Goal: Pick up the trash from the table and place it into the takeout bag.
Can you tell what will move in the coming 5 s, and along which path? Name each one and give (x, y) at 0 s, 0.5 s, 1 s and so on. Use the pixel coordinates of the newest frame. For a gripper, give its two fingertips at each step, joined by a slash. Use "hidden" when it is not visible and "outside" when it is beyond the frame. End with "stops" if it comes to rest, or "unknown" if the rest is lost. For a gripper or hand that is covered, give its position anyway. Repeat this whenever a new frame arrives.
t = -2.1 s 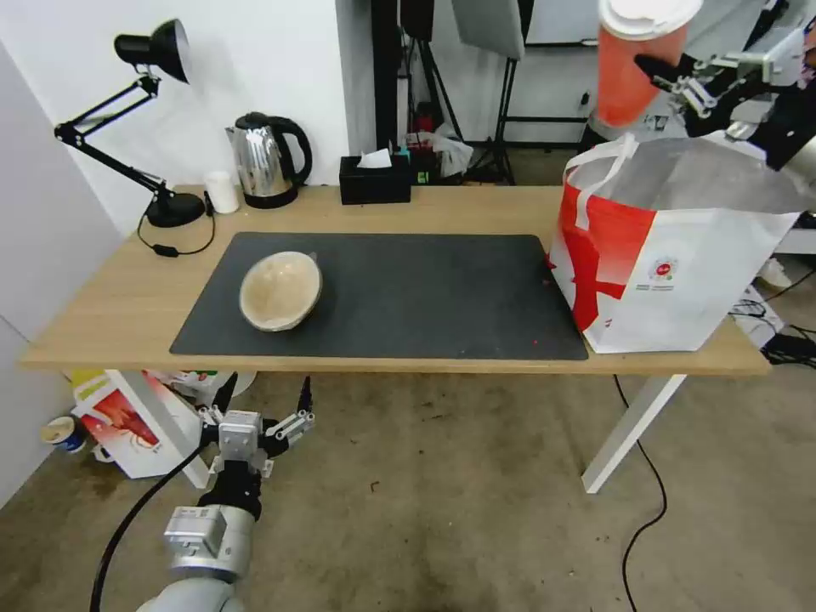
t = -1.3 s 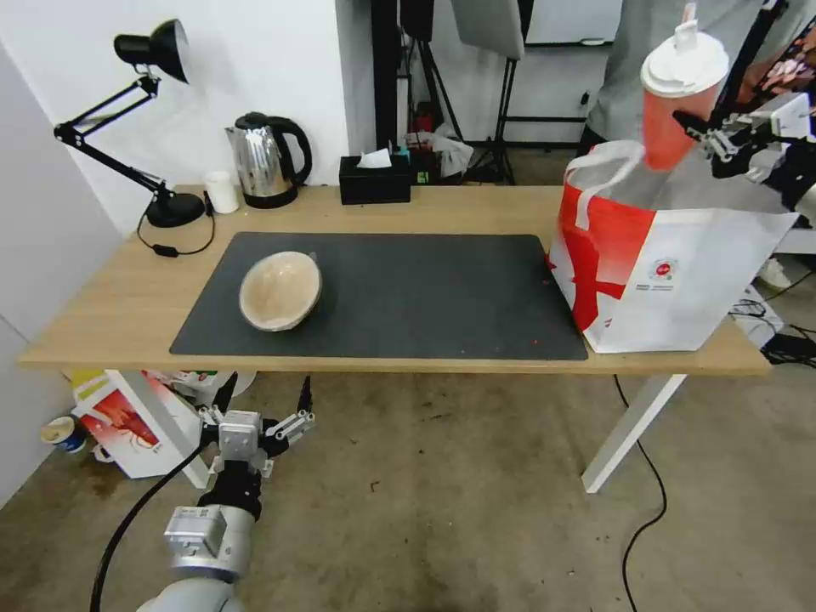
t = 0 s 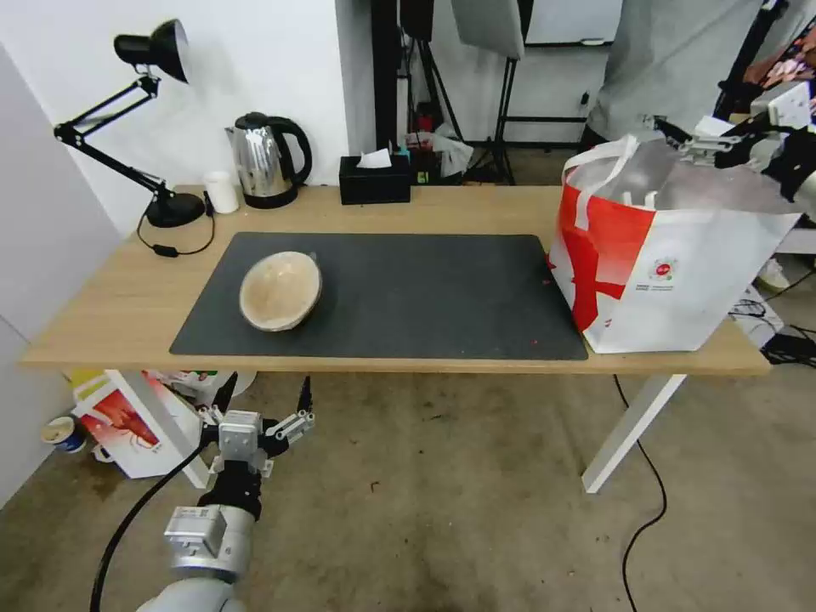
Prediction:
right gripper: (654, 120)/(719, 84) (628, 111)/(704, 81) (613, 110)/(701, 89) (628, 129)/(726, 117) (653, 178)/(758, 176) (631, 239)/(737, 243) (579, 281)/(685, 286) (538, 326)/(641, 326) (528, 356)/(631, 353) (532, 370)/(635, 366) (535, 371)/(639, 368)

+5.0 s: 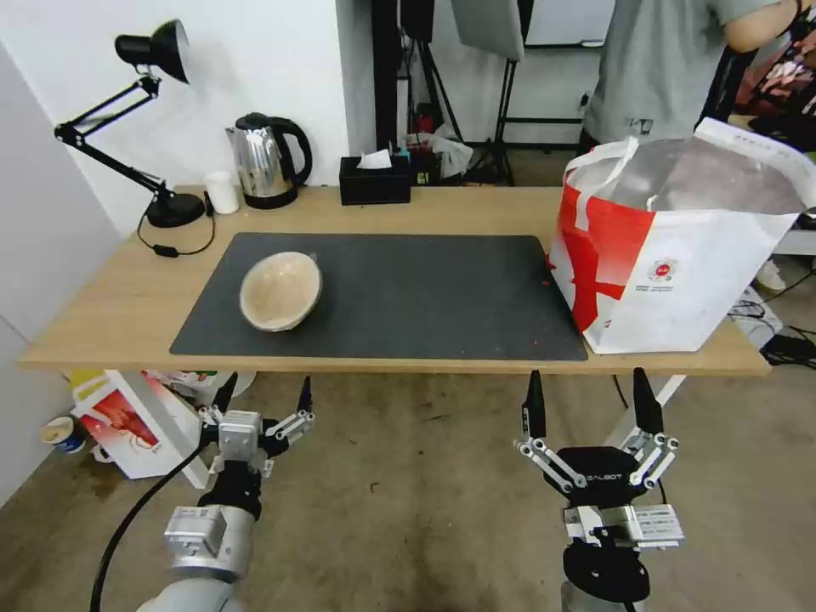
left gripper: (235, 374)/(307, 377) (235, 374)/(307, 377) (235, 374)/(307, 377) (219, 357)/(293, 362) (130, 300)/(218, 310) (75, 254)/(175, 282) (94, 242)/(185, 280) (112, 226)/(190, 279) (121, 221)/(180, 286) (133, 228)/(172, 297) (154, 238)/(183, 304)

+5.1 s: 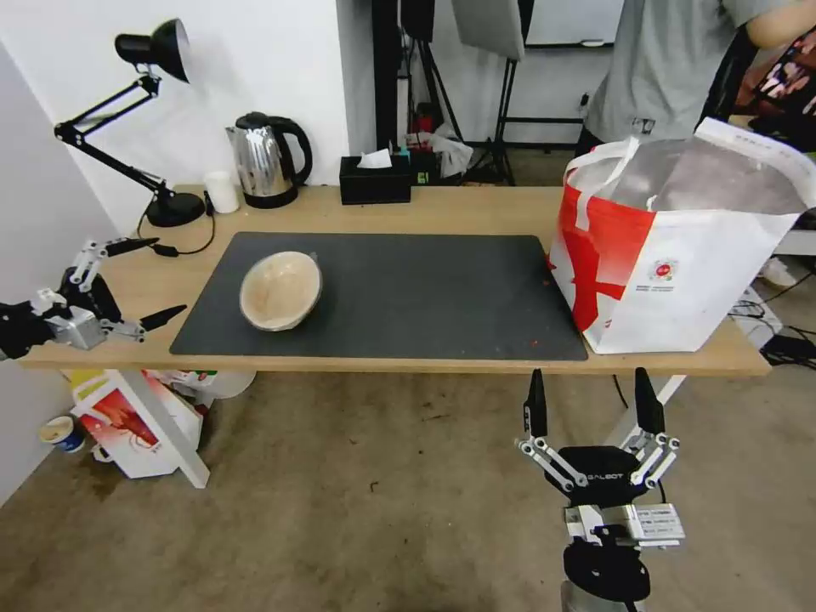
left gripper: (158, 240)/(186, 306) (176, 241)/(201, 306) (193, 252)/(212, 314) (201, 256)/(217, 318) (219, 269)/(231, 328) (230, 273)/(237, 330) (227, 271)/(235, 327) (235, 274)/(241, 329) (242, 269)/(247, 324) (247, 264)/(252, 319) (258, 276)/(258, 308)

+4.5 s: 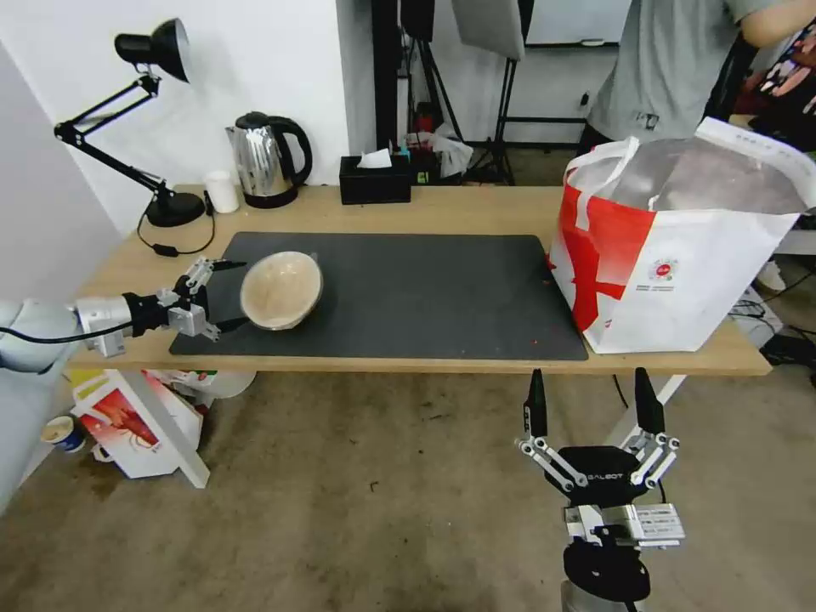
beige disposable bowl: (282, 291) (289, 286) (293, 280) (293, 273) (314, 235) (353, 179) (423, 140) (493, 126) (557, 126) (609, 118) (651, 116)
left gripper: (247, 264)/(252, 319) (258, 276)/(258, 308) (265, 283)/(262, 297) (267, 282)/(264, 286) (279, 242)/(277, 247) (311, 179)/(309, 185) (383, 130)/(380, 135) (454, 111)/(451, 119) (517, 109)/(514, 117) (569, 99)/(567, 107) (611, 96)/(608, 105)

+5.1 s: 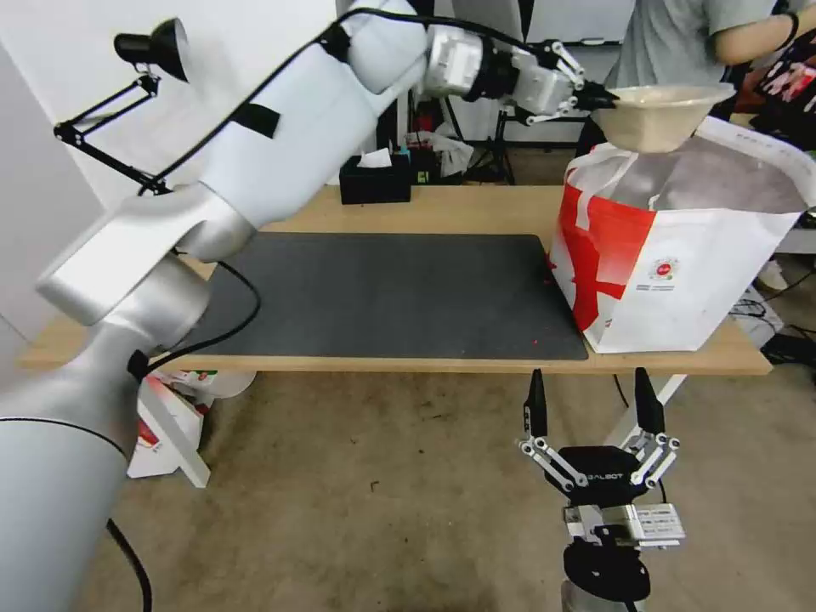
beige disposable bowl: (659, 117) (691, 156) (678, 176) hidden hidden hidden hidden hidden hidden hidden hidden
left gripper: (618, 97)/(616, 106) (651, 136)/(648, 143) (656, 144)/(647, 159) (660, 123)/(634, 170) (623, 50)/(602, 141) (496, 7)/(516, 99) (334, 16)/(391, 95) (167, 36)/(261, 101) (25, 80)/(149, 124) (1, 190)/(115, 208) (69, 257)/(171, 263)

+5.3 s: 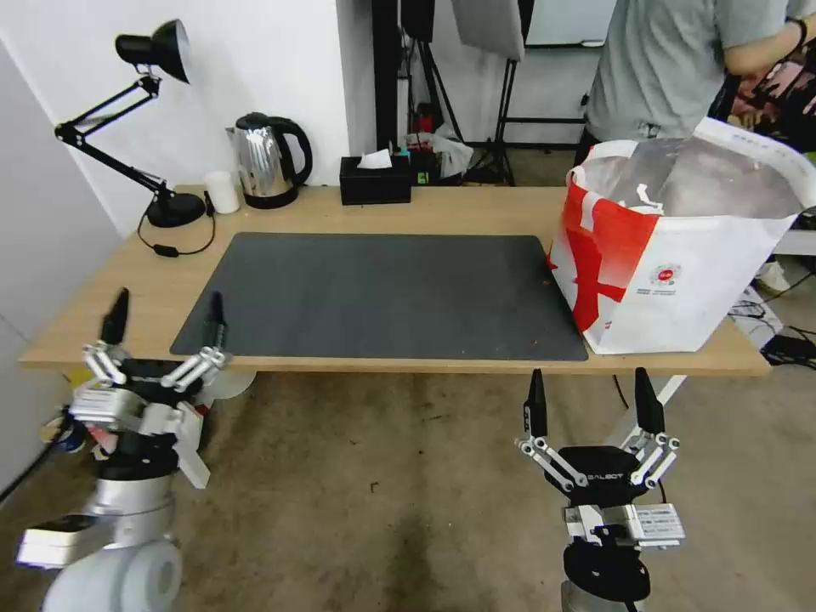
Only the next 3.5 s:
left gripper: (126, 288)/(217, 292) (182, 319)/(264, 324) (158, 339)/(246, 343) (150, 348)/(240, 355) (151, 353)/(242, 361) stops

